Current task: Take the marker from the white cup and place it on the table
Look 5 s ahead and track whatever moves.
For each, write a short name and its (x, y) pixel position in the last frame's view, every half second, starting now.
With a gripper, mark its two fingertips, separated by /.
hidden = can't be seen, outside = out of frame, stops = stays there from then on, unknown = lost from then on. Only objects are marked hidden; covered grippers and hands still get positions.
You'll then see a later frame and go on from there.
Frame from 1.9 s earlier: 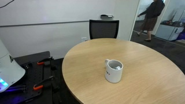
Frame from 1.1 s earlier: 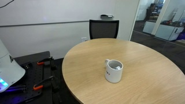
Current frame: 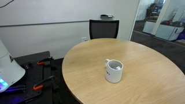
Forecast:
gripper: outside (95, 7)/(93, 5) (96, 7)/(95, 5) (94, 11)/(98, 10) (93, 20)/(100, 17) (98, 32)/(107, 28) (105, 38)/(115, 34) (107, 44)/(117, 40) (108, 45)/(118, 41) (108, 50)/(117, 47) (109, 54)/(117, 52)

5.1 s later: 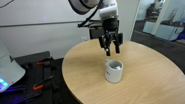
green and white marker: (115, 72) (115, 72) (115, 72) (115, 72) (115, 72) (115, 72) (115, 72) (115, 72) (116, 71) (117, 69) (119, 61)
gripper: (109, 56)/(118, 53) (110, 59)/(118, 57) (112, 60)/(119, 58) (113, 62)/(120, 60) (114, 65)/(120, 63) (115, 67)/(121, 64) (115, 68)/(120, 66) (115, 70)/(120, 68) (117, 70)/(119, 69) (118, 67)/(120, 67) (121, 60)/(123, 59)

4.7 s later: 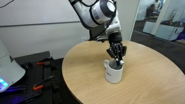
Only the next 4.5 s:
green and white marker: (118, 67) (120, 56) (113, 48) (105, 40) (96, 38) (92, 39) (92, 45) (91, 50) (91, 52) (91, 53)
gripper: (119, 65)/(121, 64) (122, 55)/(124, 54) (118, 43)/(120, 41) (108, 38)/(110, 37) (99, 37)/(100, 36) (96, 39)/(96, 38) (96, 45)/(96, 44) (95, 50)/(95, 49) (96, 52)/(96, 50) (97, 47)/(97, 43)

